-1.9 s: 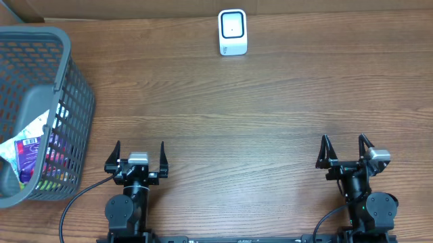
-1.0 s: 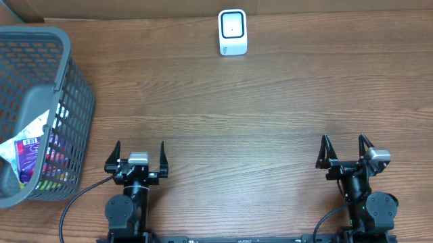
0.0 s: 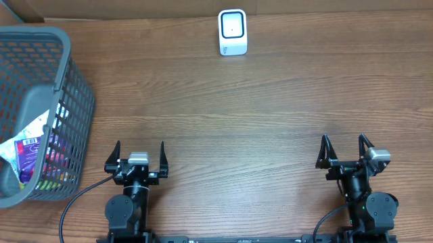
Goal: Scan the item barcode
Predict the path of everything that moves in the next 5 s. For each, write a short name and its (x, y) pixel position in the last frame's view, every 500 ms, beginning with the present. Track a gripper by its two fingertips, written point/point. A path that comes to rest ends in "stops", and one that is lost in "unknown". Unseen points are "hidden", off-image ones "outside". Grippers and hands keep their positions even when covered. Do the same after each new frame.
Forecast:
left gripper: (118, 140)/(162, 141) (118, 140)/(162, 141) (119, 140)/(163, 141) (119, 139)/(164, 140) (117, 136)/(163, 137) (107, 120)/(158, 120) (114, 98)/(162, 99) (160, 92)/(177, 92) (92, 68)/(104, 76) (20, 89)/(40, 99) (4, 130)/(22, 132)
right gripper: (325, 135)/(362, 134) (325, 135)/(362, 134) (325, 135)/(362, 134) (325, 135)/(363, 134) (324, 136)/(361, 135) (318, 136)/(355, 132) (317, 123)/(352, 116) (316, 97)/(337, 96) (311, 96)/(330, 94) (311, 98)/(329, 96) (308, 99)/(324, 93)

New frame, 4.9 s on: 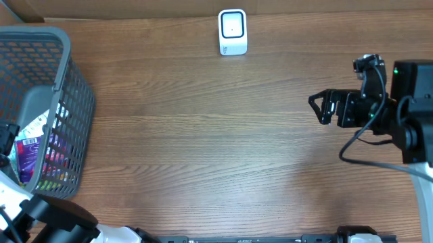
purple packet: (39, 157) (39, 157) (41, 154) (39, 91) (153, 64) (226, 99) (229, 110) stops
left gripper: (1, 127)/(18, 128) (15, 144)/(37, 146) (16, 146)/(32, 147) (22, 90)/(26, 97) (132, 51)/(134, 61) (213, 76)/(214, 93) (186, 55)/(192, 74) (84, 38)/(92, 50) (7, 79)/(19, 85) (8, 116)/(26, 115) (14, 136)/(31, 135)

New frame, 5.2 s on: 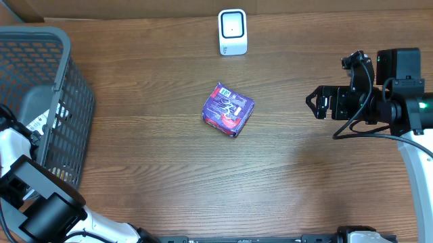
teal packet: hidden hidden (27, 77) (98, 70) (184, 96) (196, 114) (187, 114) stops
left gripper: (17, 143)/(32, 142) (21, 113)/(34, 114) (24, 83)/(36, 86) (96, 66)/(108, 69) (180, 92)/(195, 93) (189, 109)/(206, 109) (170, 71)/(182, 80) (103, 43)/(112, 58) (18, 80)/(33, 85) (23, 130)/(39, 125) (22, 165)/(37, 162)

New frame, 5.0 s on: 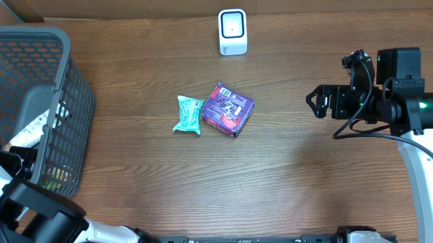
green and yellow pouch: (43, 180) (43, 182) (43, 180) (83, 117) (122, 55) (161, 97) (170, 117) stops
left gripper: (22, 165)/(37, 162) (27, 177)/(42, 175) (30, 180)/(43, 177) (78, 116)/(87, 119) (126, 53)/(130, 62) (159, 94)/(171, 99) (164, 89)/(176, 97) (135, 40)/(141, 59) (22, 51)/(32, 62) (39, 81)/(52, 91) (39, 104)/(54, 112)

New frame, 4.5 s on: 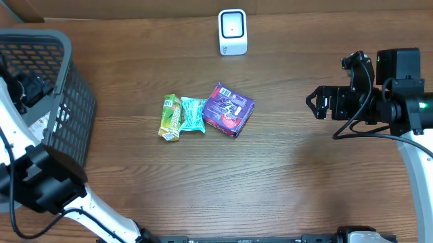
purple packet: (229, 110) (229, 110) (229, 110) (229, 110) (229, 110) (229, 110) (229, 110) (229, 110) (229, 110) (232, 111) (246, 113)
teal packet: (193, 115) (193, 115) (193, 115) (193, 115) (193, 115) (193, 115) (193, 115) (193, 115) (193, 115) (196, 116) (210, 118)
green and yellow pouch: (170, 117) (170, 117) (170, 117) (170, 117) (170, 117) (170, 117) (170, 117) (170, 117) (170, 117) (176, 118) (191, 120)
white tube with gold cap: (37, 134) (37, 134) (37, 134) (38, 134) (40, 132) (36, 116) (22, 81) (71, 85) (121, 88) (158, 102) (176, 120)
left gripper: (39, 81)/(52, 91) (39, 104)/(54, 112) (39, 115)/(54, 122) (39, 119)/(54, 124) (37, 119)/(50, 124) (29, 105)/(42, 109) (12, 76)/(23, 74) (65, 77)/(75, 78) (118, 78)/(128, 81) (156, 90)/(165, 94) (175, 101)/(186, 109)
right gripper: (306, 100)/(321, 90) (306, 100)/(321, 90) (305, 105)/(319, 94) (303, 112)/(317, 99) (303, 109)/(317, 97) (303, 107)/(317, 95) stops

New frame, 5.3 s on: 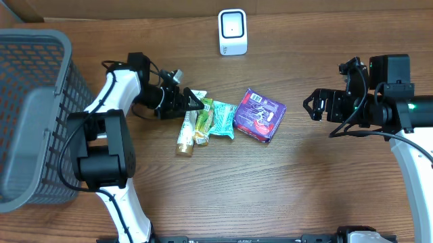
purple packet: (260, 115) (260, 115) (260, 115) (260, 115) (259, 114) (260, 112) (262, 113) (261, 113) (262, 111) (267, 109) (270, 109)
left gripper: (191, 95)/(204, 107) (166, 45)/(179, 59) (158, 38)/(172, 53) stops
right gripper: (303, 103)/(317, 92) (298, 99)/(315, 82) (273, 123)/(288, 107) (258, 128)/(272, 115) (261, 129)/(273, 115) (275, 118)/(285, 102) (284, 115)/(298, 102) (274, 126)/(285, 121) (277, 122)/(287, 118) (283, 113)/(294, 106) (283, 106)/(297, 99)

